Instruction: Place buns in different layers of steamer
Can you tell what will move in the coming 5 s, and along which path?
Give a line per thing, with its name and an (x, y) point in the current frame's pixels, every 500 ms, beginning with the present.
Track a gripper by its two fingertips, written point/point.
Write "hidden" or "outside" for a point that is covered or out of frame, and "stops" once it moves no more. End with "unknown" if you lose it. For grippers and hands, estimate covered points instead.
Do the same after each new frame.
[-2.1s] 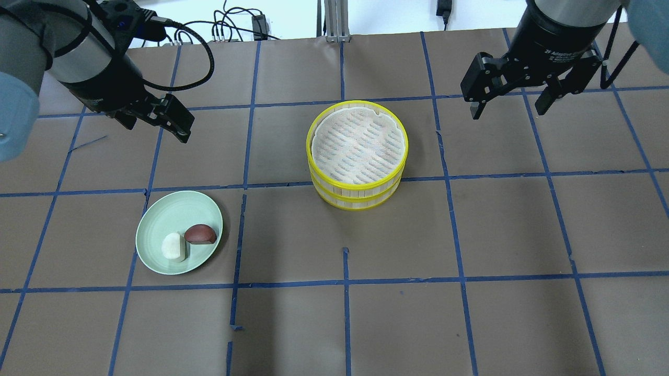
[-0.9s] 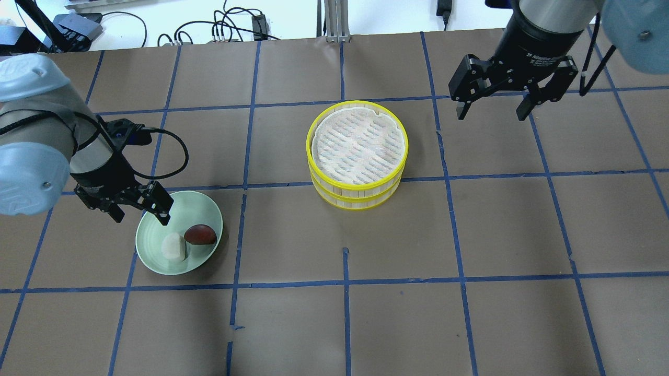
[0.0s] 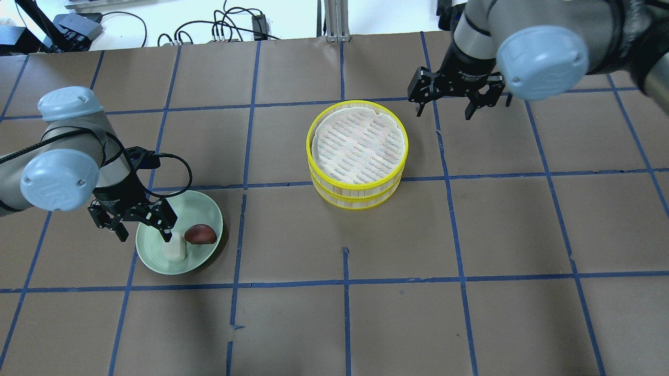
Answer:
white bun: (174, 248) (173, 248) (171, 250) (176, 223) (181, 197) (197, 169) (254, 141) hidden hidden (330, 140) hidden
yellow steamer layer with white liner: (358, 149) (358, 149) (361, 145) (398, 138) (435, 131) (470, 126) (486, 134) (486, 139) (479, 135) (452, 125) (388, 131)
robot's left gripper: (130, 245)/(170, 245) (140, 255)/(176, 255) (150, 260)/(184, 259) (162, 258)/(177, 258) (157, 217)/(160, 217) (220, 162)/(223, 161) (319, 136)/(322, 136) (349, 152)/(352, 151) (323, 146)/(351, 140) (232, 146)/(270, 144) (181, 207)/(221, 206)
robot's right gripper: (407, 121)/(449, 124) (393, 139)/(430, 144) (405, 148)/(412, 149) (416, 137)/(419, 138) (471, 117)/(475, 117) (526, 119)/(530, 118) (531, 126)/(535, 125) (529, 130)/(533, 129) (528, 127)/(532, 126) (489, 122)/(493, 122) (420, 139)/(424, 139)

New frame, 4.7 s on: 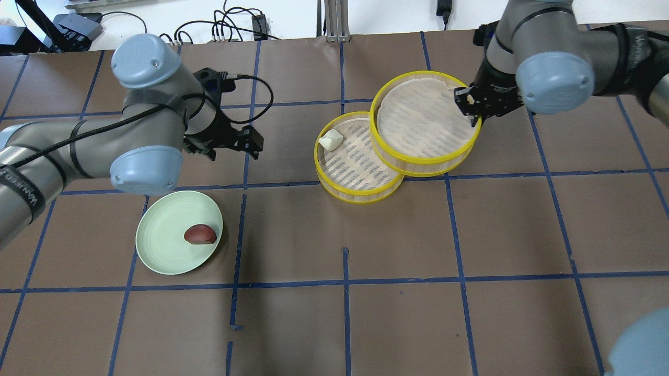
brown bun: (201, 235) (201, 235) (201, 235) (201, 233) (200, 219) (187, 174) (202, 152) (260, 123) (310, 118) (329, 124) (329, 124)
yellow steamer layer with white liner: (425, 123) (368, 136) (359, 143) stops
robot's left gripper: (202, 173)/(241, 172) (172, 222)/(212, 222) (172, 233)/(210, 233) (179, 235)/(209, 235) (196, 219)/(200, 219) (179, 170)/(184, 170) (200, 143)/(204, 142) (260, 118)/(263, 116) (335, 110)/(338, 107) (328, 122)/(351, 98) (278, 117)/(315, 101)
robot's right gripper: (456, 126)/(460, 126) (409, 146)/(412, 146) (406, 148)/(410, 148) (407, 148)/(410, 149) (408, 149)/(411, 149) (407, 149)/(413, 150) (403, 140)/(424, 143) (439, 116)/(466, 119) (466, 117)/(504, 114) (469, 119)/(517, 112) (467, 119)/(515, 113)

